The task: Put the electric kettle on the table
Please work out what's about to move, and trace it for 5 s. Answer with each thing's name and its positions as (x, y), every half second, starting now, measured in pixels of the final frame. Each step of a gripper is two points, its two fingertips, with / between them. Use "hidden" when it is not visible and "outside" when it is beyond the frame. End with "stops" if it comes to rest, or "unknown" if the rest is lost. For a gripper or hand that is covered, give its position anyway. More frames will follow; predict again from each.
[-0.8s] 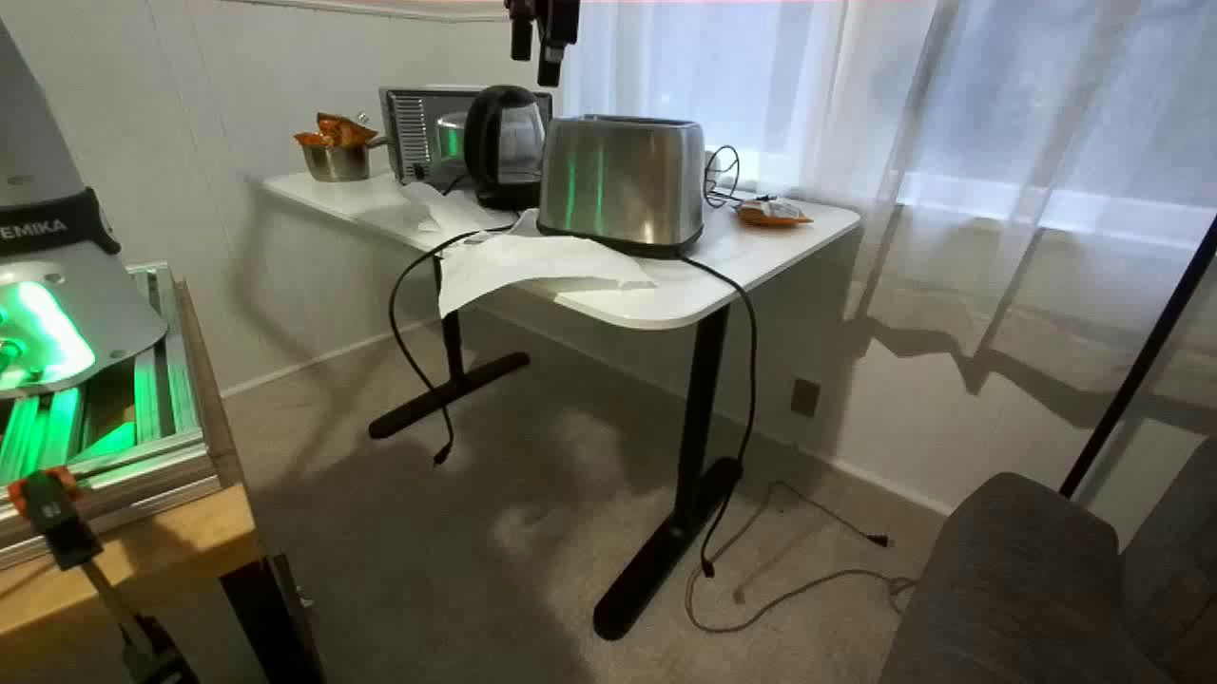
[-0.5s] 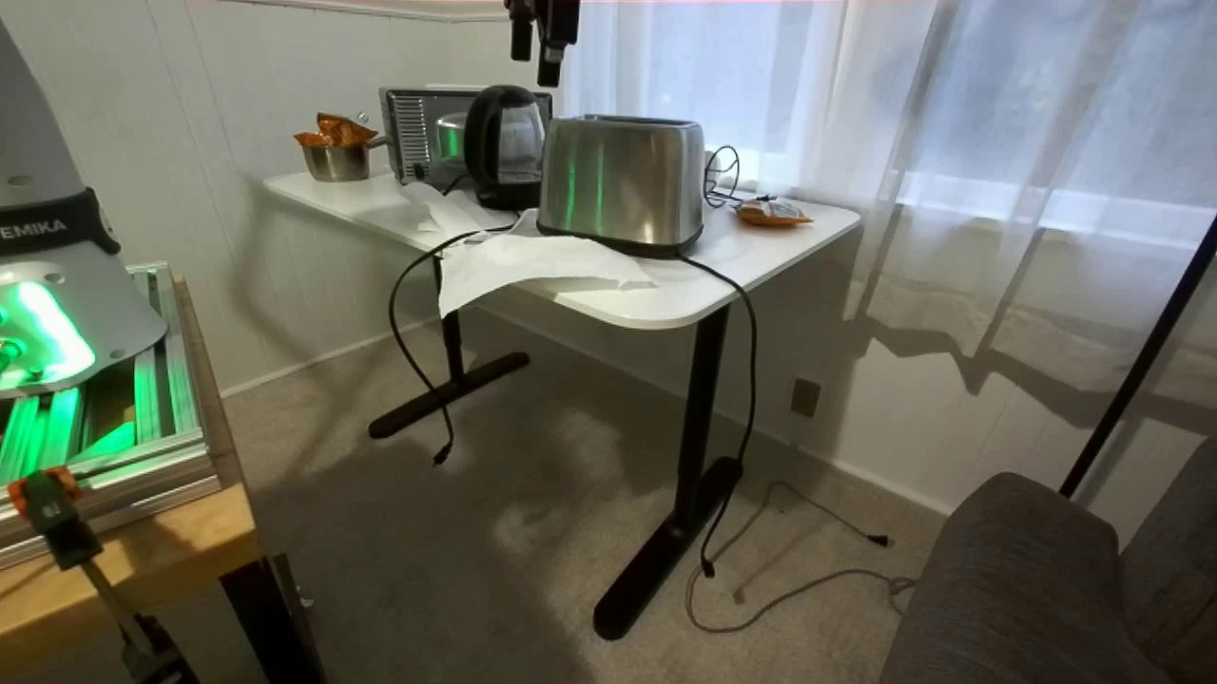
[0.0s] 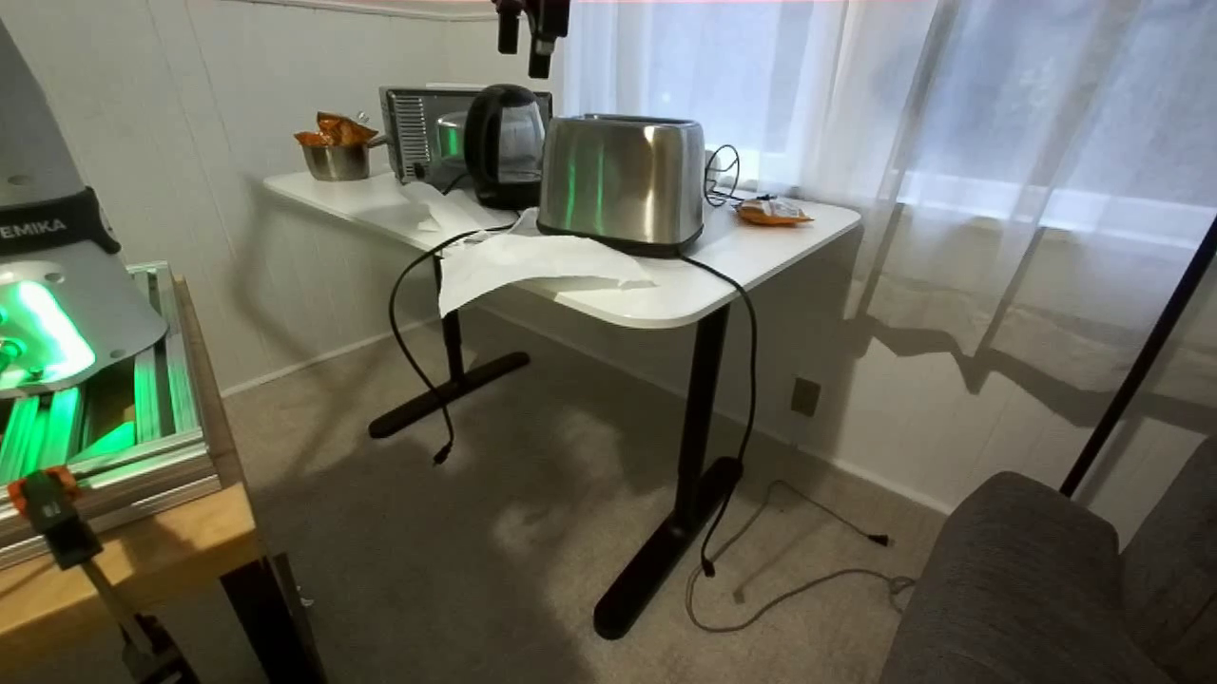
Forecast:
gripper: (538, 78)/(510, 57) (484, 22)/(442, 6) (411, 17)/outside (409, 18)/outside (414, 28)/(358, 13) (453, 67)/(399, 62) (483, 87)/(433, 86) (498, 103)/(452, 106) (501, 113)/(470, 116) (502, 118)/(481, 120) (502, 118)/(482, 120)

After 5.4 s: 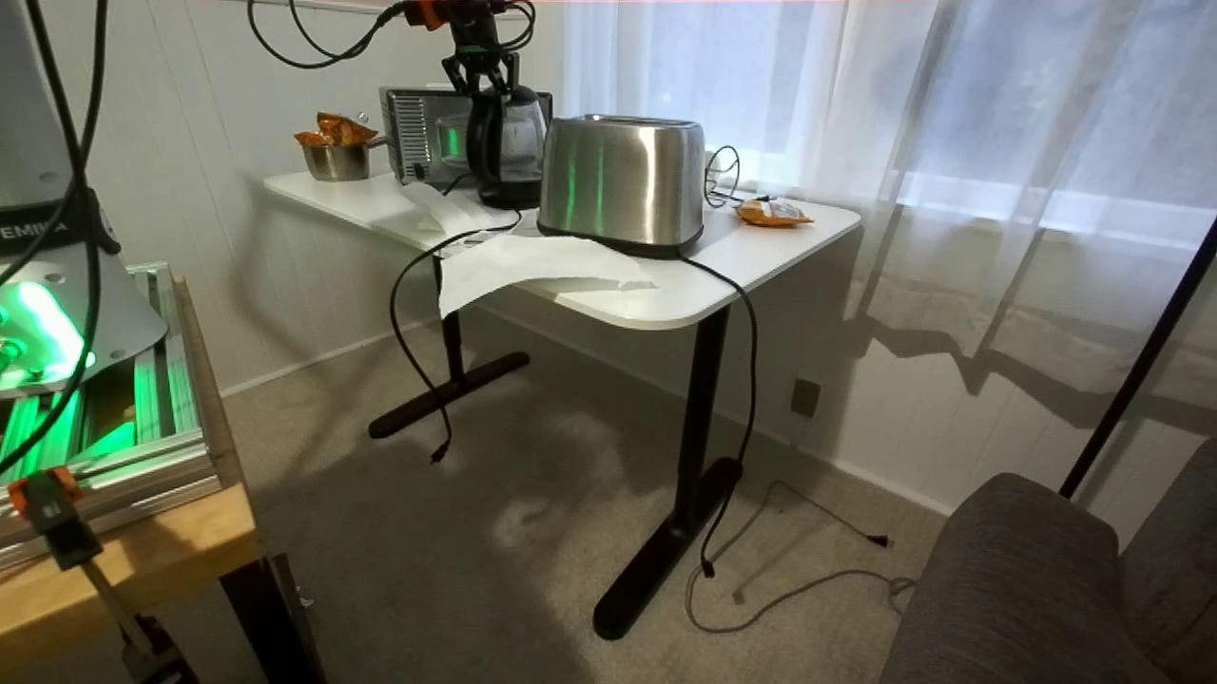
glass electric kettle with black handle: (508, 142) (522, 130) (548, 125) (575, 120) (591, 124) (591, 138) (588, 146) stops
gripper: (503, 117)/(483, 118) (522, 97)/(502, 98) (538, 80)/(518, 82) (579, 66)/(560, 69) (595, 92)/(579, 93) (591, 102)/(576, 103) (590, 108)/(575, 110) (579, 127)/(565, 126) (584, 123)/(561, 123) (548, 89)/(510, 89) (507, 67)/(466, 59)

